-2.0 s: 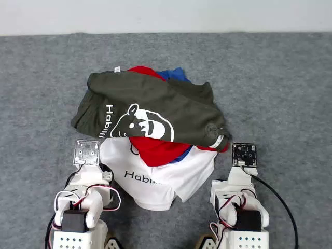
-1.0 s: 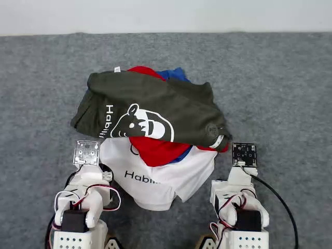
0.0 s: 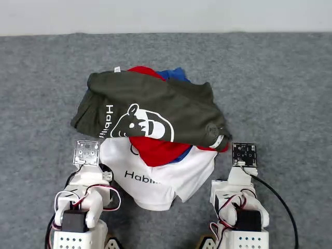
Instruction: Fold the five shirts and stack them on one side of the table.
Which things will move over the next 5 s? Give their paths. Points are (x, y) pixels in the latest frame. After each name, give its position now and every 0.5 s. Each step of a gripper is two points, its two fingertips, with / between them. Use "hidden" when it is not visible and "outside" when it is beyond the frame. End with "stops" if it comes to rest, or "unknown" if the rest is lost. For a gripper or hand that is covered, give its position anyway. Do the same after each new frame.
dark green shirt: (151, 110) (151, 110) (151, 110) (151, 110) (151, 110) (151, 110) (151, 110) (150, 109) (147, 105) (103, 103) (38, 123)
red shirt: (158, 120) (158, 120) (158, 120) (158, 120) (158, 120) (158, 120) (158, 120) (158, 119) (155, 114) (109, 114) (34, 136)
left gripper: (95, 175)/(104, 172) (95, 175)/(104, 172) (94, 171)/(101, 169) (91, 161)/(96, 162) (89, 151)/(91, 155) (111, 133)/(112, 142) (129, 132)/(135, 154) (130, 138)/(138, 156) (117, 126)/(121, 134) (68, 119)/(71, 122) (7, 131)/(11, 133)

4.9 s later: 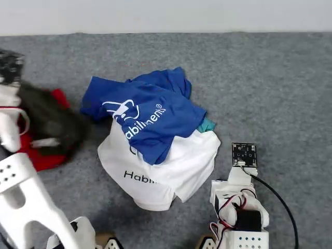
dark green shirt: (39, 119) (32, 136) (26, 152) (24, 158) stops
red shirt: (35, 133) (27, 146) (18, 158) (19, 161) (25, 160) stops
blue shirt: (147, 110) (147, 110) (147, 110) (147, 110) (147, 110) (147, 110) (147, 110) (147, 109) (128, 99) (84, 78) (44, 64)
white shirt: (158, 160) (158, 160) (158, 160) (158, 160) (158, 160) (158, 160) (158, 160) (159, 159) (142, 147) (95, 121) (53, 101)
teal shirt: (170, 132) (170, 132) (170, 132) (170, 132) (170, 132) (170, 132) (170, 132) (170, 132) (157, 131) (124, 127) (95, 124)
left gripper: (7, 131)/(11, 133) outside outside (1, 145)/(8, 148) (62, 122)/(70, 125) (108, 143)/(117, 154) (128, 152)/(138, 170) (132, 152)/(139, 166) (116, 143)/(119, 148) (71, 119)/(75, 122) (35, 100)/(39, 102)

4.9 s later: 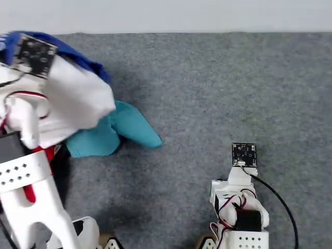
blue shirt: (48, 62) (27, 72) (6, 81) hidden hidden (2, 87) stops
white shirt: (57, 100) (36, 108) (16, 116) (11, 118) stops
teal shirt: (98, 125) (84, 123) (71, 122) (68, 122) stops
left gripper: (35, 100)/(39, 102) outside outside outside (12, 122)/(39, 121) (53, 124)/(82, 132) (84, 127)/(105, 139) (84, 120)/(93, 127) (79, 117)/(92, 125) (77, 126)/(104, 140) (81, 118)/(86, 120)

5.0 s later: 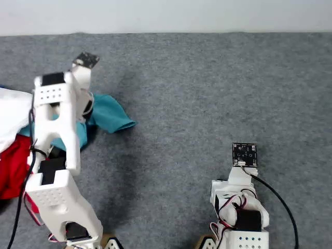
white shirt: (12, 118) (17, 116) (21, 115) stops
teal shirt: (68, 119) (104, 117) (133, 117) (138, 127) (144, 137) (141, 138) stops
left gripper: (81, 118)/(86, 120) (113, 105)/(118, 108) (136, 99)/(141, 103) (127, 122)/(132, 126) (118, 145)/(123, 149) (111, 145)/(121, 150) (71, 149)/(81, 152) (32, 154)/(41, 154) (27, 156)/(37, 156) (31, 159)/(41, 158) (31, 159)/(41, 158)
right gripper: (229, 184)/(222, 183) (229, 184)/(222, 183) (229, 184)/(222, 183) (229, 184)/(222, 183) (229, 184)/(222, 183) (216, 167)/(208, 165) (201, 171)/(192, 178) (186, 175)/(177, 190) (173, 180)/(167, 192) (161, 187)/(158, 192) (177, 173)/(173, 177)

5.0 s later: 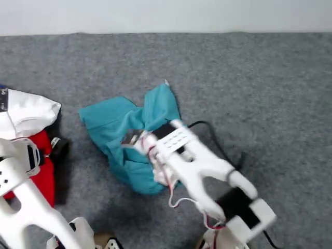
teal shirt: (140, 137) (143, 135) (148, 135) (152, 134) (154, 131) (162, 127) (162, 133) (162, 137) stops
left gripper: (31, 159)/(41, 158) (68, 154)/(85, 157) (100, 160)/(119, 173) (127, 163)/(144, 180) (130, 148)/(134, 152) (112, 120)/(117, 125) (119, 143)/(127, 155) (125, 164)/(133, 182) (140, 175)/(149, 192) (141, 181)/(147, 191) (141, 179)/(145, 184)
right gripper: (177, 173)/(173, 177) (215, 145)/(211, 149) (228, 140)/(224, 144) (239, 136)/(234, 140) (241, 132)/(237, 136) (251, 116)/(247, 121) (252, 123)/(248, 127) (254, 127)/(249, 131) stops

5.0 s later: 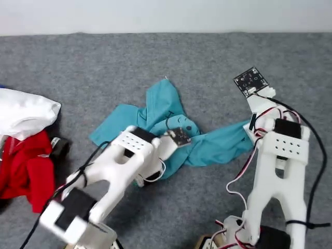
teal shirt: (162, 137) (159, 137) (157, 137) (155, 145) (156, 151) stops
left gripper: (141, 179)/(145, 184) (115, 155)/(119, 159) (90, 131)/(94, 134) (84, 139)/(88, 142) (87, 150)/(91, 153) stops
right gripper: (255, 128)/(251, 132) (241, 139)/(237, 143) (226, 149)/(222, 153) (210, 169)/(206, 174) (207, 163)/(198, 172) (202, 141)/(190, 154) (195, 130)/(183, 146) (194, 133)/(183, 149) (192, 137)/(183, 154) (191, 143)/(186, 160) (186, 141)/(183, 152)

